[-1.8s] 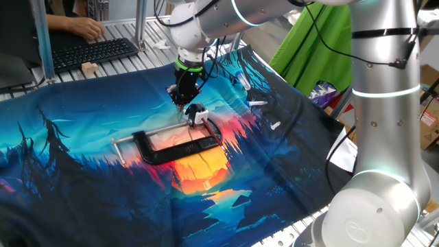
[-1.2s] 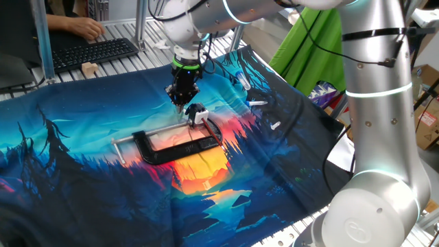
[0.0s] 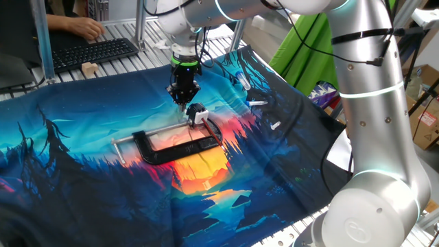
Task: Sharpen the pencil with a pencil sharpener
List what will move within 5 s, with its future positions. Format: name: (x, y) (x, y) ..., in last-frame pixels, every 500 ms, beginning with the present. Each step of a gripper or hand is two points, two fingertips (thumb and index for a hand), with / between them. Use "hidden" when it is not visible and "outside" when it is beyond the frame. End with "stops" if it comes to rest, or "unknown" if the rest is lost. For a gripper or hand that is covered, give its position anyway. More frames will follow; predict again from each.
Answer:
human hand: (100, 29)/(105, 32) (100, 29)/(105, 32) (100, 29)/(104, 32) (100, 24)/(103, 29) (99, 16)/(101, 25) (98, 13)/(102, 23) (99, 20)/(105, 24) (99, 25)/(108, 25) stops
gripper: (181, 111)/(181, 111) (183, 111)/(183, 111) (186, 110)/(186, 110) (187, 110)/(187, 110) stops

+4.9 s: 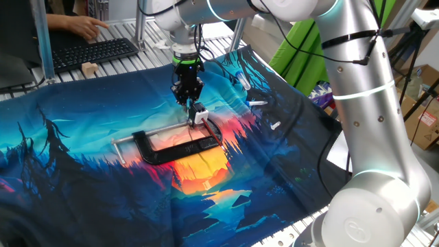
gripper: (186, 112)/(190, 110) (187, 111)/(189, 110) (189, 110)/(191, 110) (191, 109)/(192, 108) (193, 106)/(194, 106) (192, 103)/(193, 103) (191, 101)/(192, 100) (190, 99)/(191, 99) (187, 97)/(189, 97) (184, 98)/(186, 97) (182, 98)/(184, 98)

